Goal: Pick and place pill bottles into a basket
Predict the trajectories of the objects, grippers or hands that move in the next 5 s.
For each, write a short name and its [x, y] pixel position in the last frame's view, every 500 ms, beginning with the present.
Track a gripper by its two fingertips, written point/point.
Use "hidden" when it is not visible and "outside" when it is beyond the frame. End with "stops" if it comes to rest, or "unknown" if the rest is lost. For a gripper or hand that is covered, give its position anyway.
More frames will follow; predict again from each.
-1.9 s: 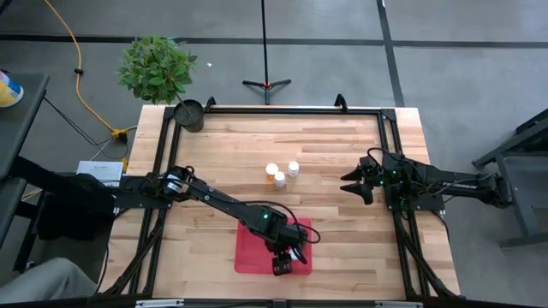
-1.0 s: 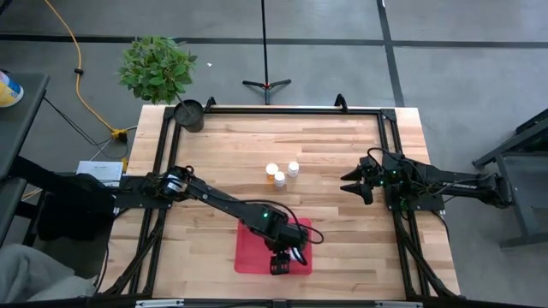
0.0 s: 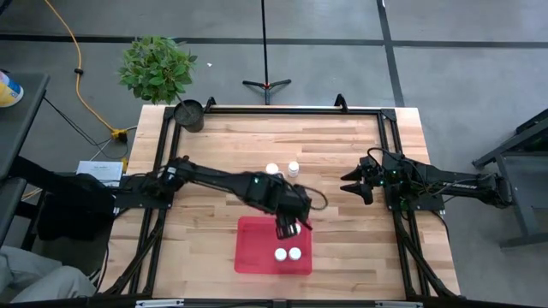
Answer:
robot's left gripper: [287, 198]/[292, 215] [278, 165]/[285, 182] [265, 142]/[273, 158] [243, 112]/[254, 127] [240, 114]/[247, 130] [257, 114]/[259, 129] [250, 118]/[252, 133] [246, 141]/[247, 155] [250, 138]/[250, 153] [258, 139]/[256, 154] [261, 150]/[259, 166]

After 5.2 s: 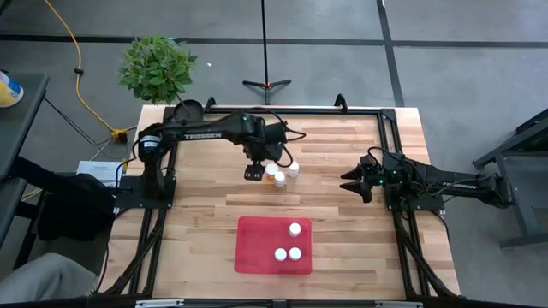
robot's left gripper: [263, 153]/[260, 171] [269, 152]/[264, 168] [269, 156]/[264, 173] [271, 158]/[266, 175] [270, 160]/[266, 176] [275, 158]/[272, 175] [279, 159]/[275, 175] [278, 161]/[274, 176] [277, 162]/[275, 174] [279, 160]/[277, 172] [274, 158]/[273, 170]

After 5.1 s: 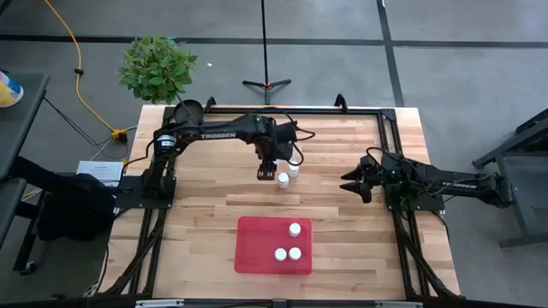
robot's left gripper: [273, 159]/[272, 171] [276, 175]/[276, 185] [275, 198]/[274, 209] [275, 219]/[272, 231] [280, 219]/[278, 231] [276, 203]/[274, 217] [262, 201]/[262, 216] [258, 208]/[258, 224] [257, 215]/[258, 231] [255, 223]/[257, 237] [253, 221]/[256, 235]

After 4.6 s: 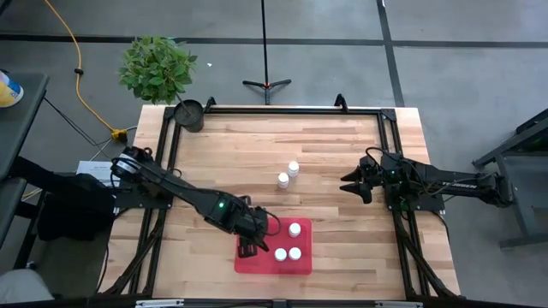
robot's left gripper: [256, 222]/[257, 236] [252, 221]/[254, 235] [252, 222]/[255, 235] [251, 223]/[254, 236] [251, 225]/[255, 238] [251, 223]/[255, 240] [255, 223]/[259, 240] [258, 217]/[262, 235] [273, 193]/[280, 212] [268, 160]/[279, 179] [253, 131]/[264, 150]

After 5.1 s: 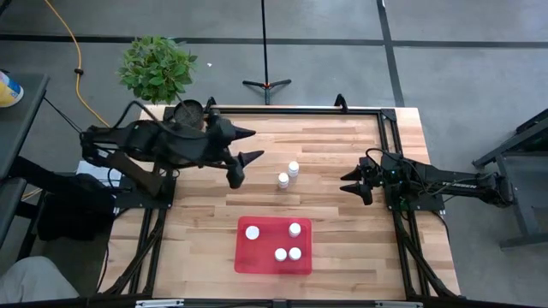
robot's left gripper: [255, 130]/[264, 151] [265, 139]/[269, 152] [272, 145]/[275, 152] [277, 148]/[279, 153] [276, 151]/[281, 160] [275, 155]/[282, 167] [277, 158]/[283, 171] [279, 163]/[286, 175] [280, 168]/[287, 179] stops

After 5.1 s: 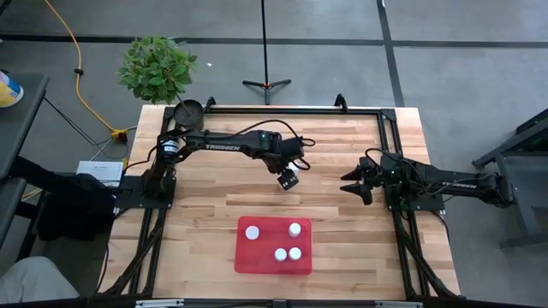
robot's left gripper: [281, 167]/[289, 179] [280, 170]/[288, 182] [279, 171]/[286, 183] [285, 164]/[289, 178] [287, 160]/[289, 174] [288, 162]/[290, 175] [290, 160]/[292, 173] [293, 159]/[296, 172] stops

